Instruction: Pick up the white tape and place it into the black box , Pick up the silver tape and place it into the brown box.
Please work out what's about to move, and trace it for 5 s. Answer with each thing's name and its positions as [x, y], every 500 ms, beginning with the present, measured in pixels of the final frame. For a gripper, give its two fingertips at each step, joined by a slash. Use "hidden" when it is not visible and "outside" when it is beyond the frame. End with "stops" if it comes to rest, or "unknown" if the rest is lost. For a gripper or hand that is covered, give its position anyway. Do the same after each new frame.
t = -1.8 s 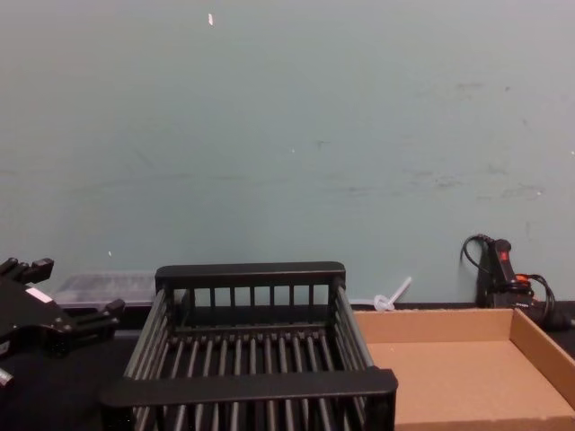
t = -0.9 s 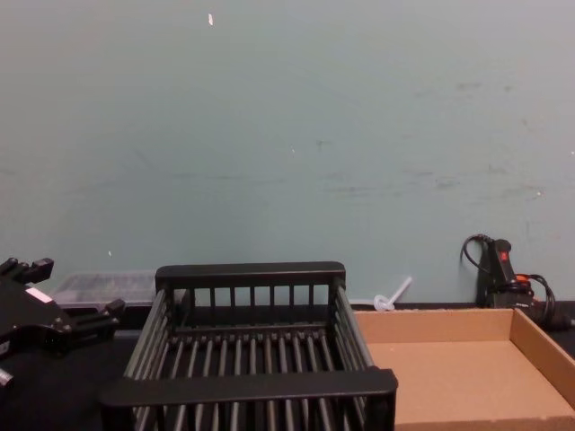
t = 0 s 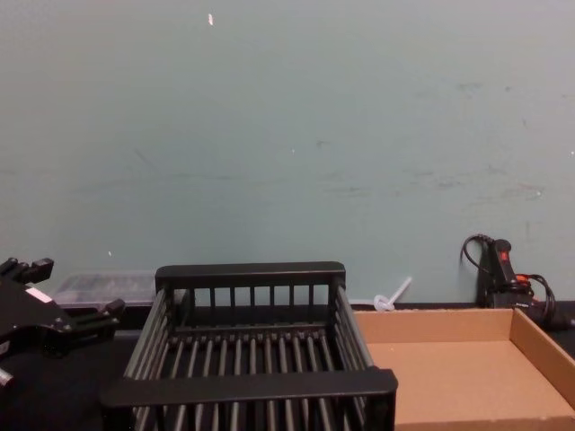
white tape roll: hidden hidden hidden hidden hidden [428, 310] [358, 289] [314, 290] [304, 290] [301, 305] [282, 387]
right gripper: outside outside outside outside outside [395, 333]/[402, 319] [326, 313]/[334, 300] [283, 314]/[290, 301] [272, 311]/[279, 300] [270, 312]/[281, 297] [256, 324]/[288, 290]

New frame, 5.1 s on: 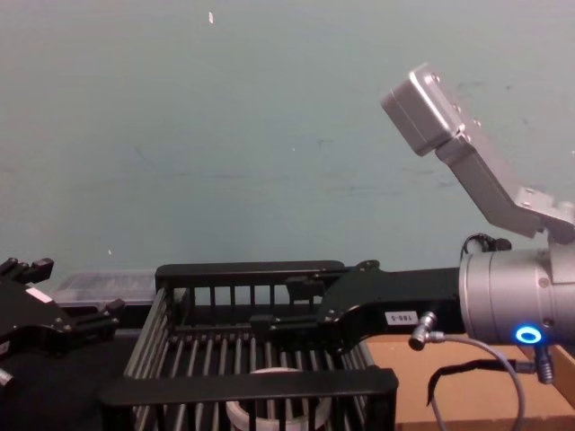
right gripper: [253, 326]/[289, 288] [284, 324]/[324, 278] [315, 322]/[359, 268] [390, 374]/[427, 309] [449, 429]/[483, 387] [481, 429]/[516, 429] outside outside outside outside outside

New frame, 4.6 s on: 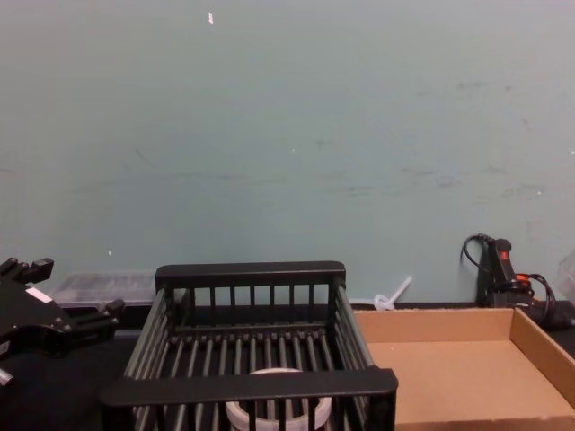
silver tape roll: hidden hidden hidden hidden [483, 420] [498, 379] [489, 352] [484, 345] [482, 360] [481, 380] [481, 391]
right gripper: outside outside outside outside [480, 395]/[493, 382] [498, 355]/[510, 345] [491, 330]/[504, 321] [487, 325]/[500, 316] [479, 327]/[506, 312] [470, 332]/[514, 309] [469, 330]/[527, 303]

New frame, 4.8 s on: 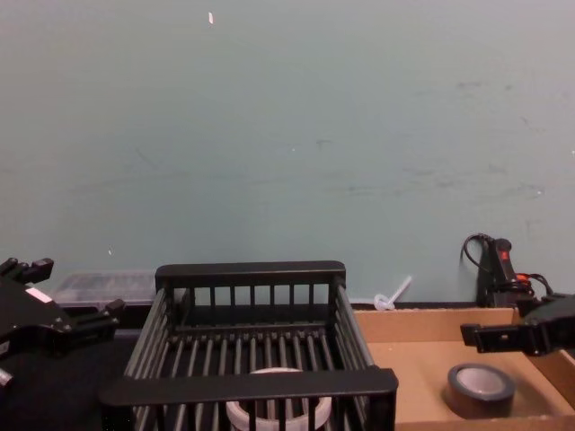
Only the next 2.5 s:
right gripper: [464, 334]/[519, 307] [477, 325]/[538, 296] [489, 315]/[558, 286] [495, 332]/[569, 301] stops

